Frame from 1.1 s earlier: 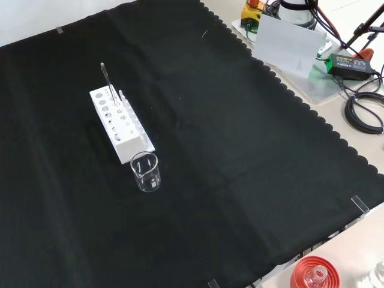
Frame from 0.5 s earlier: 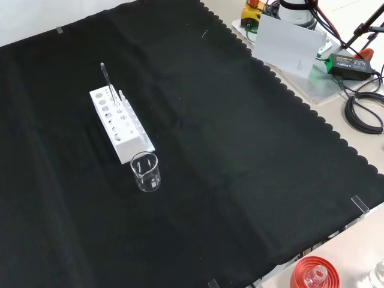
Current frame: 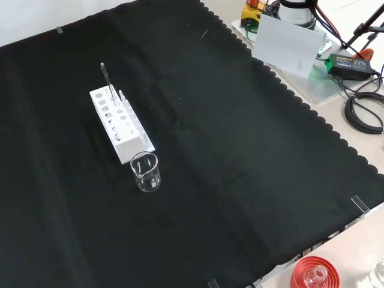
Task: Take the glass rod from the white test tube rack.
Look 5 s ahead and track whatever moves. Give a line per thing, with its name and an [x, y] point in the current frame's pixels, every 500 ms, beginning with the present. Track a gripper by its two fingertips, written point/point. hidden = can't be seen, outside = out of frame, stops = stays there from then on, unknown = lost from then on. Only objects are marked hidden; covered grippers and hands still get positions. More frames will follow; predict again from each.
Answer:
white and black robot gripper: outside outside outside outside outside outside [91, 21]/[129, 21] [90, 28]/[126, 26] [88, 41]/[121, 37] [88, 57]/[119, 52] [92, 71]/[121, 64]

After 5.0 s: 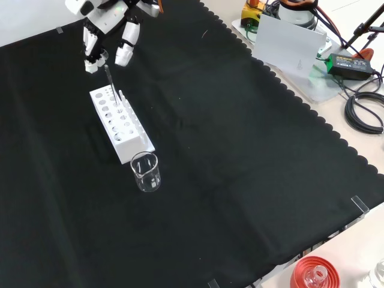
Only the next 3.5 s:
glass rod: [115, 97] [117, 97] [117, 97] [118, 97] [114, 97] [118, 97] [117, 82] [117, 67]
white and black robot gripper: [92, 71]/[121, 64] [96, 80]/[122, 74] [103, 79]/[121, 74] [104, 84]/[121, 79] [104, 84]/[114, 80] [110, 83]/[119, 79] [109, 63]/[120, 59] [109, 43]/[120, 39]

